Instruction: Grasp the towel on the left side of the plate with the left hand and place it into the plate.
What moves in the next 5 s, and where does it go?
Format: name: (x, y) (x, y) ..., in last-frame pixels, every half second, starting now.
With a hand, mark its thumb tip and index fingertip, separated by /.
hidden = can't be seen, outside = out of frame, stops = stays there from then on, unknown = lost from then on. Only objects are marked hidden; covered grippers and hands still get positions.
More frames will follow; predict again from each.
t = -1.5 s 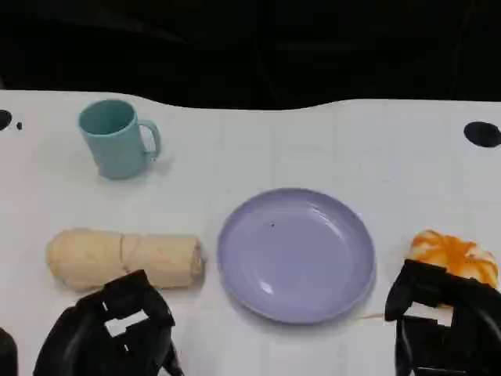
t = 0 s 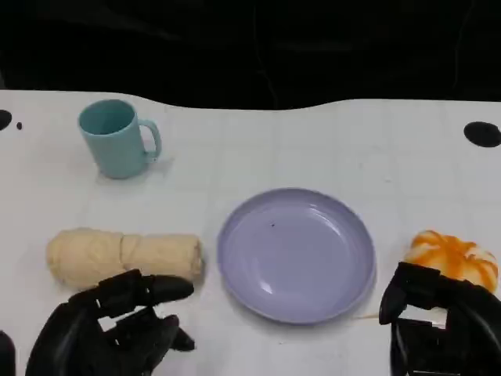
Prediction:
rolled beige towel: (125, 259) (125, 259) (125, 259) (125, 259) (122, 261) (120, 260) (164, 234) (230, 219) (276, 232) (289, 249) (290, 248)
left robot hand: (176, 319)/(193, 288) (172, 319)/(177, 235) (152, 303)/(160, 203) (132, 286)/(157, 208) (130, 282)/(156, 233) (142, 286)/(158, 231) (187, 263)/(196, 199) (245, 250)/(258, 185) (280, 258)/(304, 188) (279, 266)/(313, 184) (266, 263)/(294, 172)
right robot hand: (397, 332)/(382, 322) (396, 333)/(381, 322) (395, 333)/(380, 322) (395, 333)/(380, 322) (396, 334)/(380, 323) (395, 334)/(380, 323) (394, 337)/(379, 326) (394, 339)/(380, 328) stops

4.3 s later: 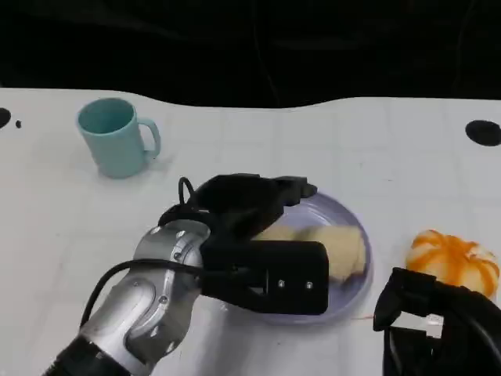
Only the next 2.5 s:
left robot hand: (280, 269)/(315, 190) (276, 260)/(308, 175) (250, 266)/(272, 167) (182, 286)/(220, 259) (173, 320)/(194, 298) (165, 348)/(173, 329)

